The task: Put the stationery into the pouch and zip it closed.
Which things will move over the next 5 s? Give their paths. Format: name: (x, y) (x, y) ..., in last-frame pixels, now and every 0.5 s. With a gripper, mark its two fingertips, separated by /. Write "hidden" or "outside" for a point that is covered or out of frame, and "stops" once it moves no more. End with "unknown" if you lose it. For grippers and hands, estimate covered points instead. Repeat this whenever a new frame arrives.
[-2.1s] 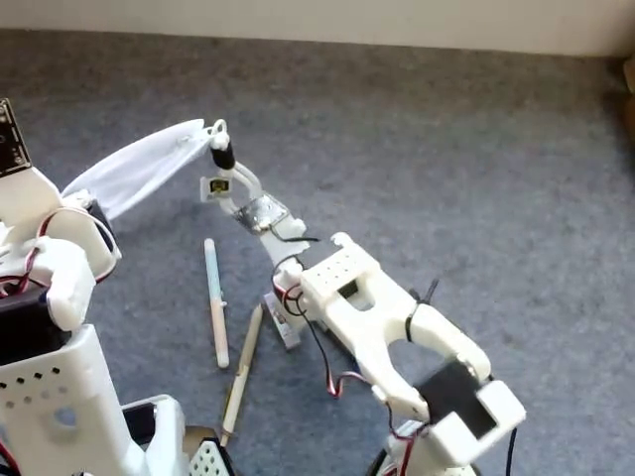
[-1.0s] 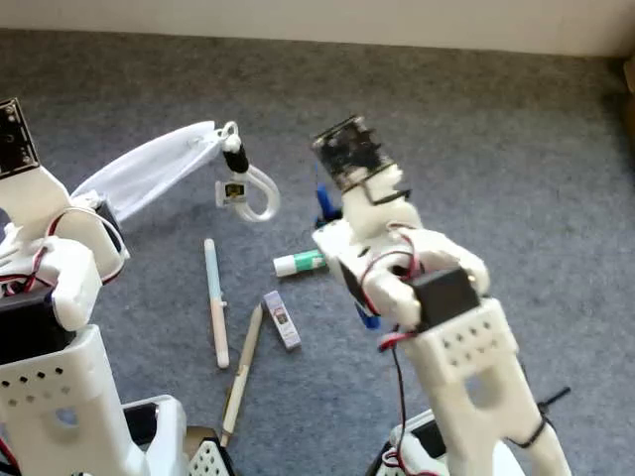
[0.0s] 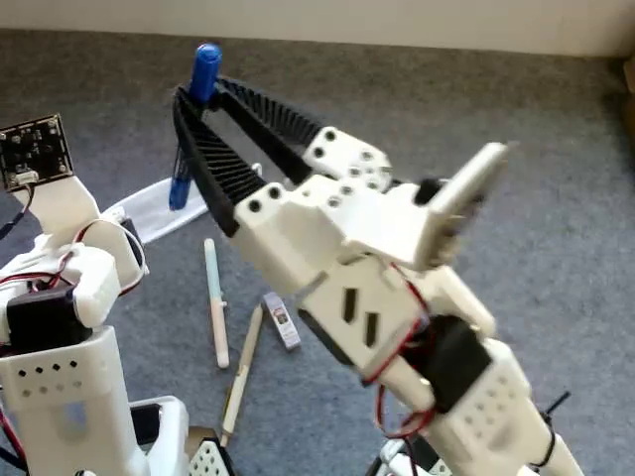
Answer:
blue pen: (192, 128) (179, 167) (175, 178) (178, 205) (179, 212) stops
small lilac lead case: (282, 320) (282, 320) hidden hidden (282, 320) (282, 320) (282, 320) (282, 320) (278, 290) (273, 253) (247, 224)
right gripper: (180, 89)/(214, 79) (164, 137)/(189, 127) (158, 154)/(179, 144) (155, 163)/(183, 141) (221, 204)/(261, 182) (267, 281)/(305, 266) (269, 317)/(304, 304) (272, 320)/(293, 311) (266, 293)/(289, 284) (258, 260)/(286, 251) (231, 231)/(261, 220)

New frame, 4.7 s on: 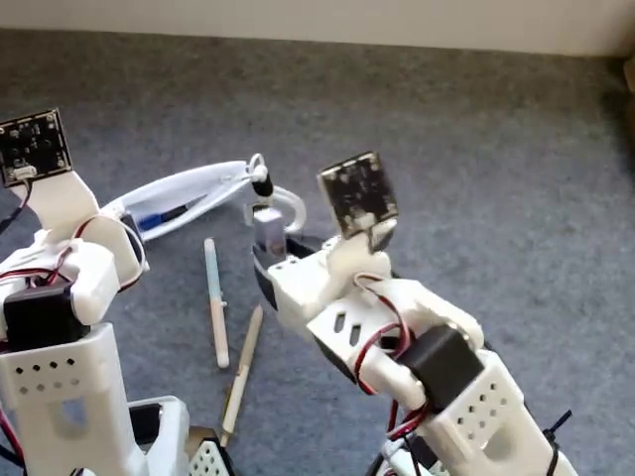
white mesh zipper pouch: (177, 200) (181, 200) (185, 200) (190, 203) (187, 195) (188, 201) (180, 200) (165, 197) (161, 195) (163, 196) (165, 197)
blue pen: (180, 210) (184, 211) (188, 211) (191, 214) (188, 209) (189, 212) (182, 213) (165, 212) (160, 212) (162, 212) (165, 212)
small lilac lead case: (271, 238) (232, 214) (192, 190) (188, 206) (185, 205) (178, 213) (165, 217) (146, 217) stops
left gripper: (119, 216)/(127, 221) (123, 215)/(131, 220) (126, 213)/(134, 218) (130, 212)/(138, 217) (130, 212)/(138, 217) (128, 213)/(136, 218) (121, 215)/(129, 220) (108, 216)/(116, 221) stops
right gripper: (255, 247)/(285, 237) (215, 220)/(245, 209) (175, 194)/(205, 180) (165, 196)/(193, 175) (159, 188)/(189, 163) (302, 173)/(338, 160) (327, 253)/(355, 224) (308, 275)/(330, 245) (304, 278)/(322, 248) (304, 276)/(320, 250) (307, 277)/(320, 254)

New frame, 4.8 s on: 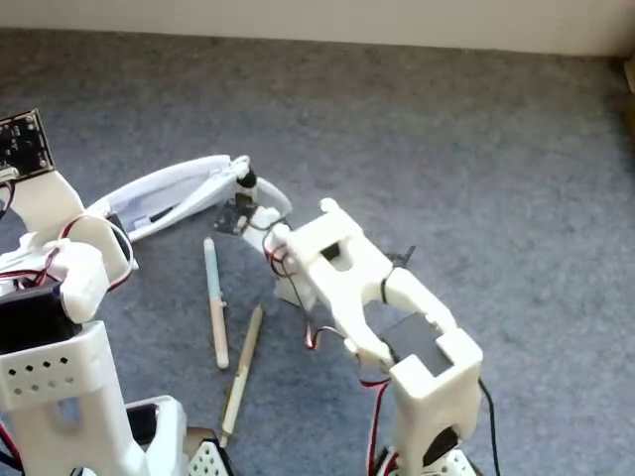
white mesh zipper pouch: (163, 196) (170, 198) (177, 200) (180, 200) (182, 199) (184, 201) (185, 201) (181, 202) (178, 202) (173, 202) (165, 201)
blue pen: (163, 212) (170, 213) (177, 213) (181, 212) (183, 212) (184, 213) (185, 215) (182, 215) (179, 215) (175, 215) (169, 215)
small lilac lead case: (140, 218) (147, 219) (155, 219) (160, 217) (163, 216) (163, 217) (164, 218) (160, 219) (157, 219) (152, 219) (145, 220)
green and white glue stick: hidden hidden hidden (216, 153) (193, 165) (181, 182) (191, 200) (196, 207) (195, 206) (190, 206) (183, 205)
left gripper: (105, 216)/(113, 221) (112, 216)/(120, 221) (119, 215)/(127, 220) (123, 214)/(131, 219) (124, 213)/(132, 218) (125, 213)/(133, 218) (126, 213)/(134, 218) (122, 213)/(130, 218) (119, 213)/(127, 218) (115, 213)/(123, 218) (108, 213)/(116, 218)
right gripper: (306, 274)/(319, 251) (308, 282)/(323, 258) (311, 291)/(328, 266) (225, 196)/(263, 178) (170, 167)/(211, 151) (161, 185)/(197, 167) (163, 196)/(199, 166) (202, 201)/(243, 164) (254, 250)/(299, 227) (260, 301)/(303, 290) (244, 333)/(280, 327)

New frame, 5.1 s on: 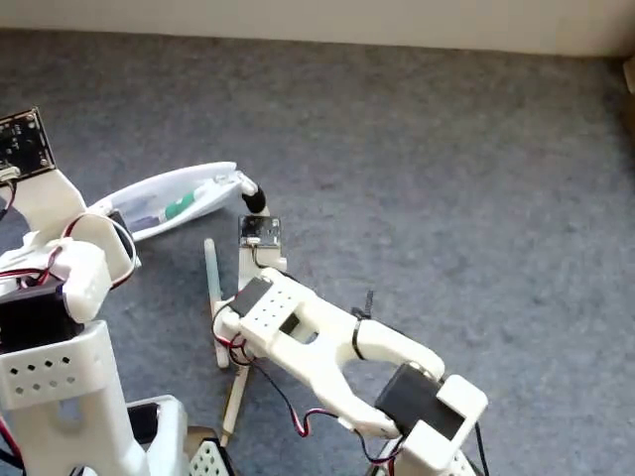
blue pen: (168, 215) (168, 215) (168, 215) (171, 215) (174, 215) (176, 215) (176, 215) (176, 215) (176, 215) (172, 211) (156, 204)
small lilac lead case: (144, 220) (144, 220) (144, 220) (148, 220) (151, 219) (153, 219) (153, 219) (153, 219) (153, 219) (149, 215) (133, 209)
green and white glue stick: (182, 204) (182, 204) (182, 204) (186, 205) (191, 205) (192, 206) (193, 205) (193, 205) (193, 205) (190, 201) (172, 192)
beige pen: (242, 375) (251, 378) (261, 382) (256, 296) (251, 210) (223, 168) (185, 196) (172, 217) (173, 216) (169, 215) (151, 209)
right gripper: (241, 339)/(276, 334) (248, 336)/(272, 332) (255, 332)/(269, 330) (251, 259)/(272, 254) (248, 187)/(275, 178) (218, 165)/(248, 151) (176, 203)/(198, 187) (161, 222)/(184, 198) (191, 203)/(223, 170) (256, 191)/(296, 165) (242, 263)/(280, 246)

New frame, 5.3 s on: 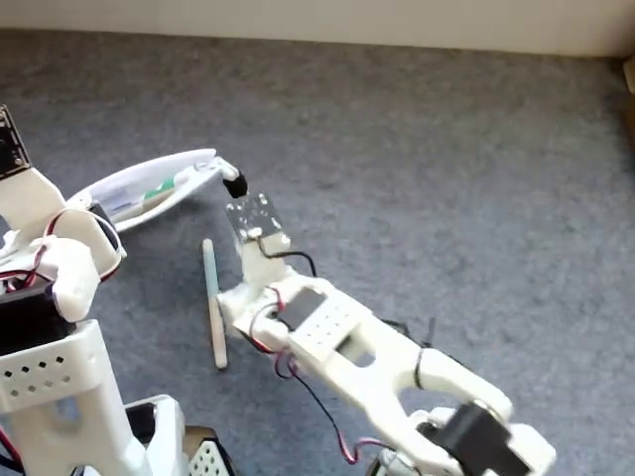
pastel blue and pink pen: (214, 303) (214, 303) (225, 321) (266, 325) (307, 328) (338, 325) (333, 295) (306, 235) (248, 156) (202, 167) (181, 169)
right gripper: (226, 299)/(264, 287) (200, 313)/(239, 302) (215, 306)/(229, 302) (255, 304)/(269, 300) (294, 302)/(308, 298) (325, 295)/(339, 291) (321, 265)/(336, 262) (296, 209)/(316, 204) (238, 137)/(265, 127) (190, 155)/(212, 142) (170, 160)/(194, 148)

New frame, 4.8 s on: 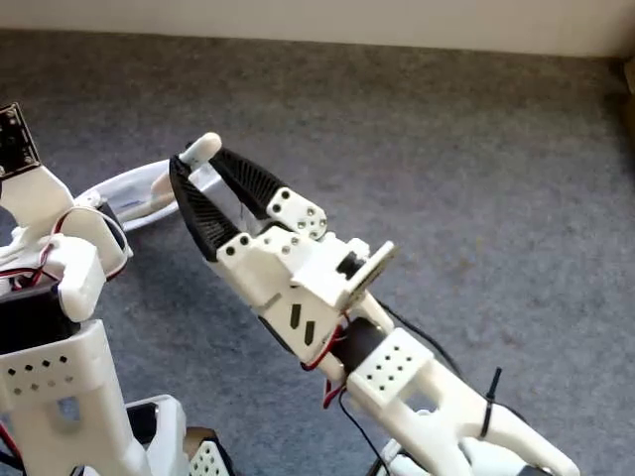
white mesh zipper pouch: (154, 191) (154, 191) (154, 192) (155, 193) (155, 193) (154, 191) (155, 193) (155, 193) (155, 193) (213, 209) (271, 225)
pastel blue and pink pen: (186, 165) (175, 175) (165, 186) (157, 194) (157, 193) (155, 192) (157, 193) (157, 193) (157, 193) (208, 204) (259, 214)
left gripper: (95, 207)/(103, 212) (95, 207)/(103, 212) (95, 207)/(103, 212) (95, 207)/(103, 212) (95, 207)/(103, 212) (95, 207)/(103, 212) (95, 207)/(103, 212) (95, 207)/(103, 212) (95, 207)/(103, 212) (185, 195)/(192, 200) (274, 183)/(282, 188)
right gripper: (174, 157)/(195, 144) (164, 165)/(193, 155) (194, 161)/(235, 139) (221, 165)/(270, 135) (234, 204)/(277, 183) (225, 189)/(254, 173) (224, 198)/(261, 178) (222, 188)/(260, 173) (222, 188)/(248, 178) (242, 230)/(268, 218) (263, 271)/(288, 259)

